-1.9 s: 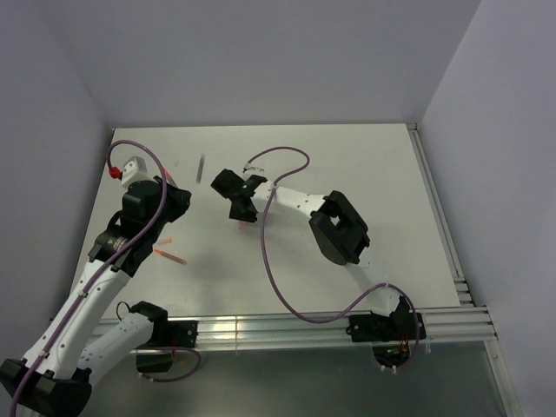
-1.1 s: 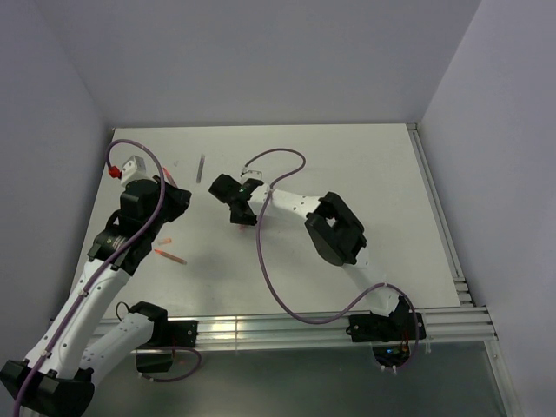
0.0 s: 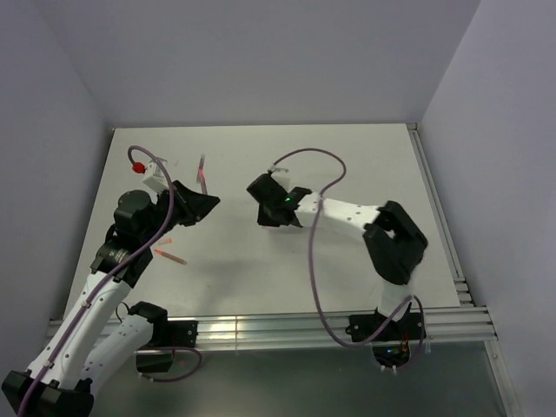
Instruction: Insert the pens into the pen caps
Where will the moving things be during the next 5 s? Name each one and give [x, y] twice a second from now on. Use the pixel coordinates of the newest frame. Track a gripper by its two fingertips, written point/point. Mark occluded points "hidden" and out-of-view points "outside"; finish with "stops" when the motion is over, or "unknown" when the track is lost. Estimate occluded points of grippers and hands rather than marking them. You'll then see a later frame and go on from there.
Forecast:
pink pen: [203, 185] [227, 200] [249, 209] [254, 209] [253, 207] [253, 207] [252, 206] [251, 206] [249, 205] [246, 203] [245, 202]
translucent pink pen cap: [267, 224] [272, 170] [267, 172] [260, 175] [256, 178] [254, 180] [253, 181] [253, 182] [250, 186] [247, 188] [246, 187]
robot's left gripper: [215, 198]/[217, 198] [240, 219]/[241, 220] [259, 227]/[260, 228] [264, 227]/[265, 228] [263, 225]/[264, 226] [263, 225]/[264, 226] [261, 225]/[262, 226] [261, 225]/[262, 226] [260, 224]/[261, 225] [258, 220]/[259, 221] [256, 218]/[257, 219]
robot's right gripper: [264, 220]/[265, 220] [271, 164]/[272, 164] [268, 166]/[269, 166] [258, 171]/[259, 171] [256, 173]/[257, 173] [253, 176]/[255, 175] [253, 177]/[254, 177] [252, 178]/[253, 178] [250, 181]/[251, 181] [245, 185]/[247, 184] [243, 185]/[244, 185]

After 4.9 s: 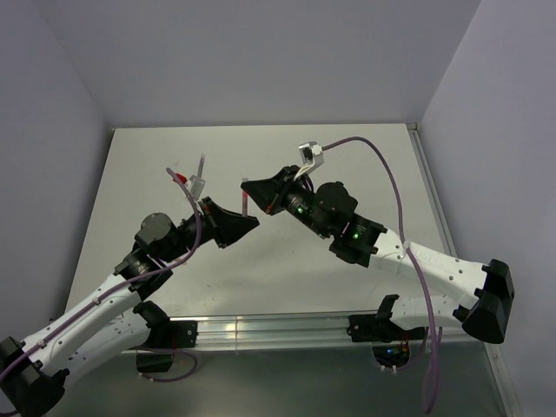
pink pen: [244, 202] [248, 207] [250, 209] [252, 211] [252, 211] [253, 209] [255, 207] [255, 208] [254, 212] [252, 215] [252, 217]
robot's left gripper: [256, 217]/[257, 219] [258, 223]/[259, 225] [259, 225]/[261, 227] [261, 228]/[262, 230] [261, 228]/[262, 230] [261, 224]/[262, 226] [262, 224]/[264, 226] [262, 224]/[264, 226] [261, 227]/[263, 229] [258, 229]/[260, 231] [257, 231]/[259, 233]
robot's right gripper: [243, 185]/[244, 184] [248, 190]/[250, 190] [245, 195]/[255, 192] [239, 189]/[251, 186] [244, 191]/[246, 190] [243, 188]/[246, 187] [246, 190]/[249, 190] [247, 191]/[249, 190] [243, 197]/[246, 196] [241, 200]/[244, 199] [241, 203]/[244, 202]

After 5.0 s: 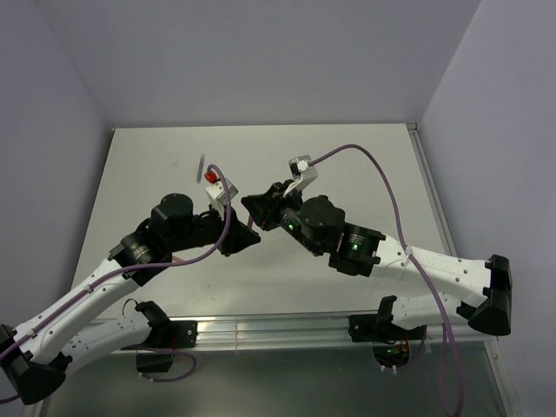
pink pen: [252, 217] [254, 219] [254, 218] [260, 216] [274, 219] [266, 188] [272, 183] stops
robot's left gripper: [257, 231]/[259, 233] [257, 233]/[259, 235] [258, 234]/[260, 236] [264, 224]/[266, 227] [255, 199]/[262, 208] [212, 190]/[226, 189] [210, 196]/[223, 192] [202, 204]/[217, 196] [178, 215]/[190, 200] [149, 239]/[156, 221] [157, 262]/[162, 245]
robot's right gripper: [242, 203]/[245, 203] [246, 206]/[249, 205] [245, 207]/[248, 206] [251, 200]/[254, 199] [272, 193]/[275, 193] [259, 168]/[261, 168] [272, 167]/[274, 167] [271, 171]/[278, 171] [279, 181]/[288, 181] [275, 164]/[286, 164] [274, 171]/[285, 170]

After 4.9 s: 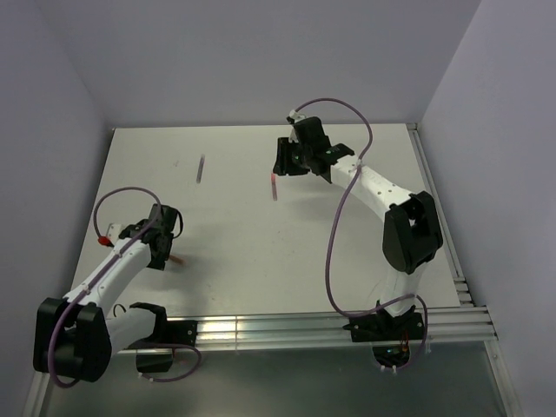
orange pen: [170, 256] [169, 256] [169, 255] [172, 253] [193, 215] [217, 194] [229, 190] [235, 191] [241, 187] [255, 181] [273, 181]
robot's left gripper: [157, 261]/[162, 244] [160, 262]/[164, 249] [160, 260]/[163, 251] [165, 252]/[165, 252] [188, 206]/[188, 206] [214, 185]/[214, 185] [227, 182]/[227, 182] [232, 181]/[232, 181] [232, 183]/[233, 183] [177, 213]/[186, 201] [152, 238]/[157, 229]
robot's right gripper: [274, 171]/[285, 170] [274, 172]/[285, 171] [275, 172]/[285, 171] [274, 171]/[284, 170] [261, 193]/[270, 191] [232, 209]/[241, 204] [227, 206]/[236, 202] [227, 205]/[233, 203] [231, 205]/[233, 204] [253, 191]/[254, 191] [272, 192]/[274, 192]

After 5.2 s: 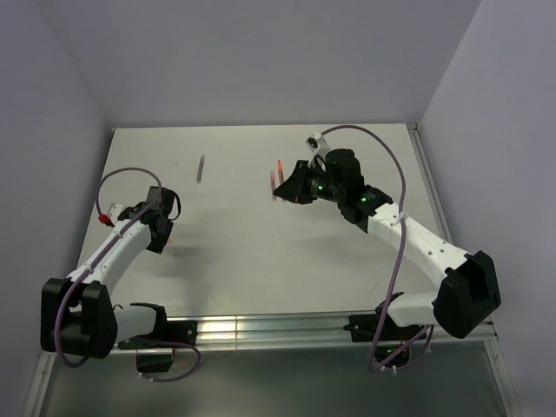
orange pen: [281, 181] [281, 181] [284, 182] [282, 185] [259, 202] [236, 213] [233, 208] [233, 207] stops
translucent orange pen cap: [164, 242] hidden [165, 242] [173, 212] [192, 167] [211, 159] [221, 168] [226, 172] [228, 175] [231, 180] [232, 183]
robot's left gripper: [156, 246]/[161, 234] [160, 245]/[162, 234] [160, 247]/[161, 239] [167, 233]/[167, 232] [190, 151]/[190, 151] [212, 156]/[212, 156] [222, 165]/[222, 165] [225, 166]/[225, 166] [228, 171]/[228, 171] [230, 176]/[230, 176] [231, 179]/[231, 179]
robot's right gripper: [275, 192]/[277, 192] [275, 192]/[277, 192] [277, 192]/[279, 192] [278, 193]/[280, 193] [253, 213]/[255, 212] [227, 227]/[229, 226] [225, 222]/[227, 221] [226, 220]/[228, 219] [226, 219]/[228, 218] stops

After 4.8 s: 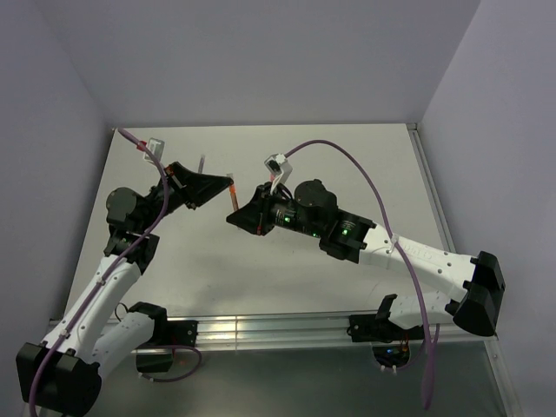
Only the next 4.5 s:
translucent orange pen cap: [231, 182] [233, 183] [234, 185] [236, 184] [238, 178] [240, 174] [240, 176] [240, 179] stops
robot's left gripper: [231, 179]/[231, 179] [233, 181]/[233, 181] [233, 183]/[233, 183] [238, 183]/[238, 183] [238, 177]/[240, 177] [244, 172]/[249, 173] [248, 174]/[252, 175] [248, 175]/[250, 175] [245, 178]/[247, 178] [242, 177]/[244, 177]
robot's right gripper: [228, 216]/[230, 215] [228, 215]/[230, 214] [230, 216]/[232, 216] [234, 216]/[236, 215] [235, 212]/[237, 211] [235, 206]/[237, 205] [236, 213]/[238, 211] stops

